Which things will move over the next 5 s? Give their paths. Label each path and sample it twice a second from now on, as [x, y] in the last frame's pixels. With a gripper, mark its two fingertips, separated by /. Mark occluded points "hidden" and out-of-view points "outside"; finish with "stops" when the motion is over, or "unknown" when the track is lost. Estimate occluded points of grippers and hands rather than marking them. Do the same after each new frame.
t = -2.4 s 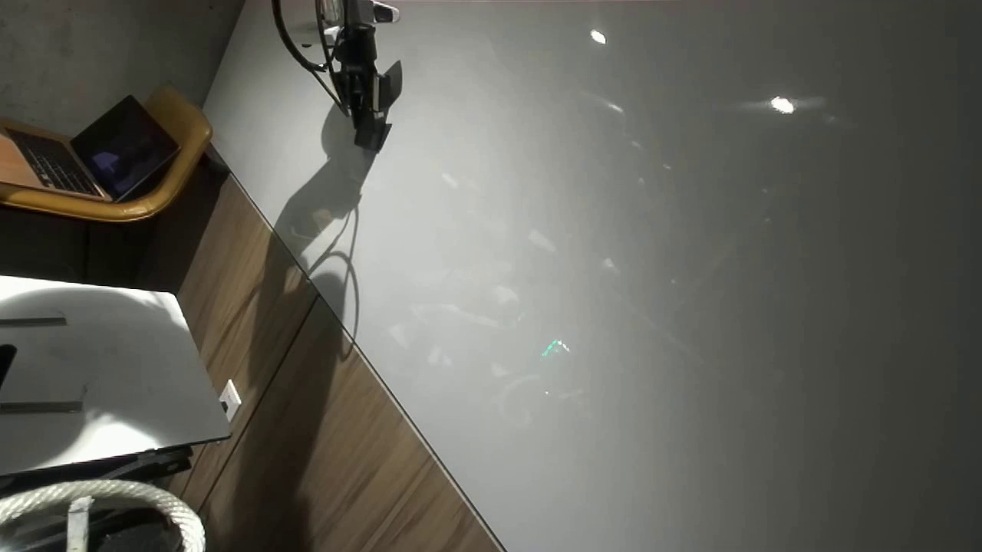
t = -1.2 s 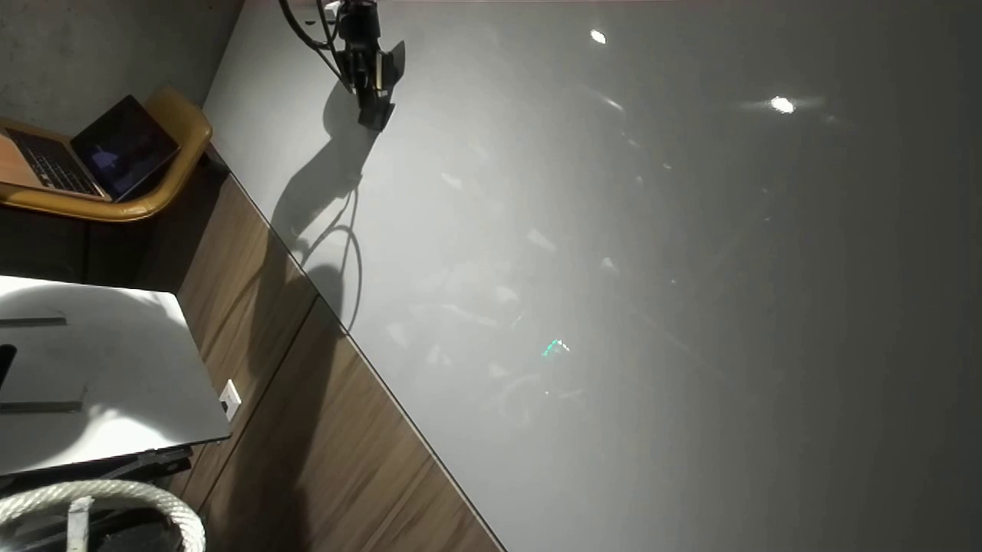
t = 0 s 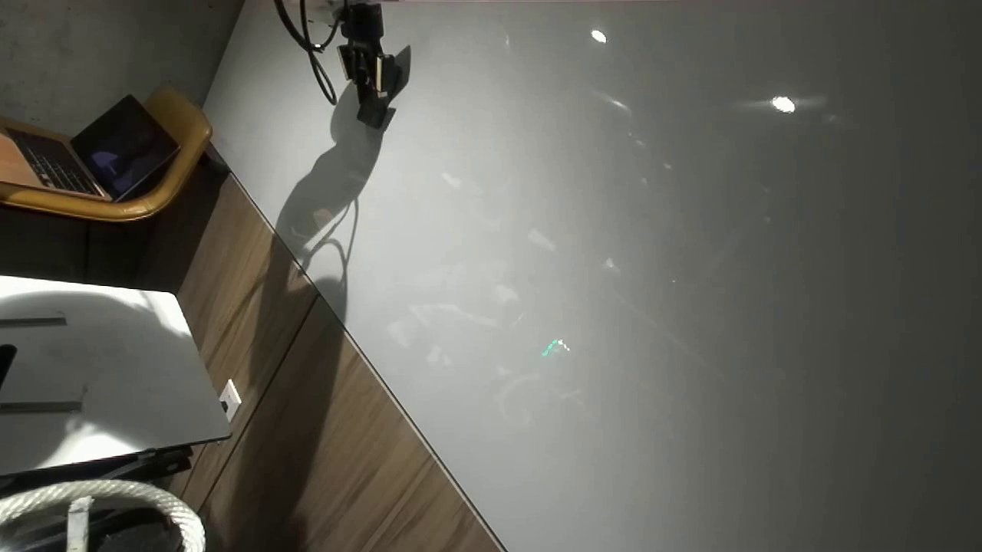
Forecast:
black whiteboard eraser: [387, 86] [355, 123] [323, 160] [286, 196] [252, 262] [224, 307] [208, 319] [192, 330] [179, 339] stops
gripper: [382, 111]/[367, 106] [372, 136]/[359, 129] [354, 191]/[338, 183] [280, 210]/[265, 198] [242, 282]/[230, 265] [209, 325]/[200, 306] [176, 347]/[169, 327] [155, 355]/[150, 333] [161, 352]/[155, 331] [159, 354]/[152, 331] [152, 360]/[142, 330]

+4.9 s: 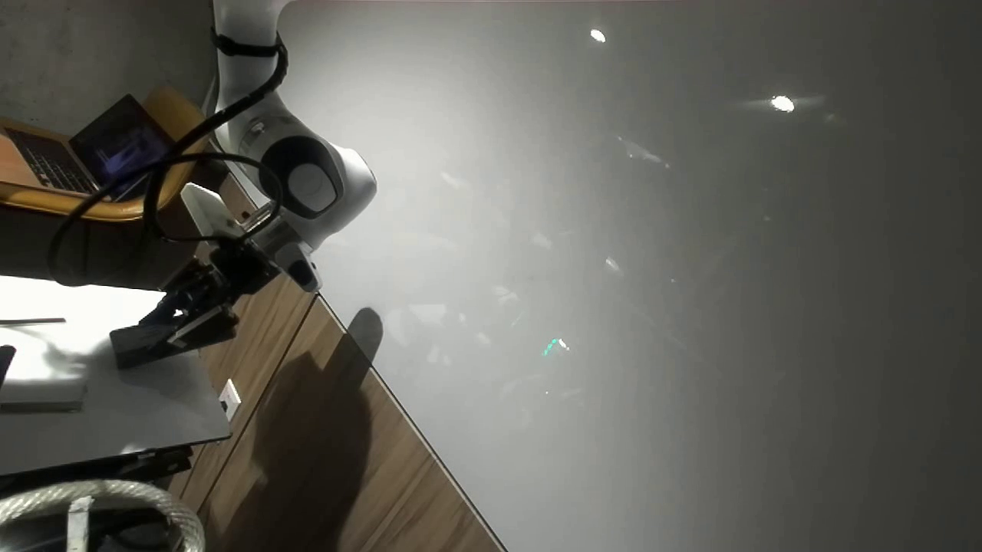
gripper: [154, 356]/[146, 331] [146, 370]/[132, 329] [141, 371]/[128, 331] [142, 363]/[126, 325] [140, 362]/[123, 323] [135, 361]/[117, 322] [153, 355]/[137, 316] [184, 307]/[166, 270] [175, 275]/[153, 237] [166, 272]/[145, 234] [166, 272]/[145, 234]

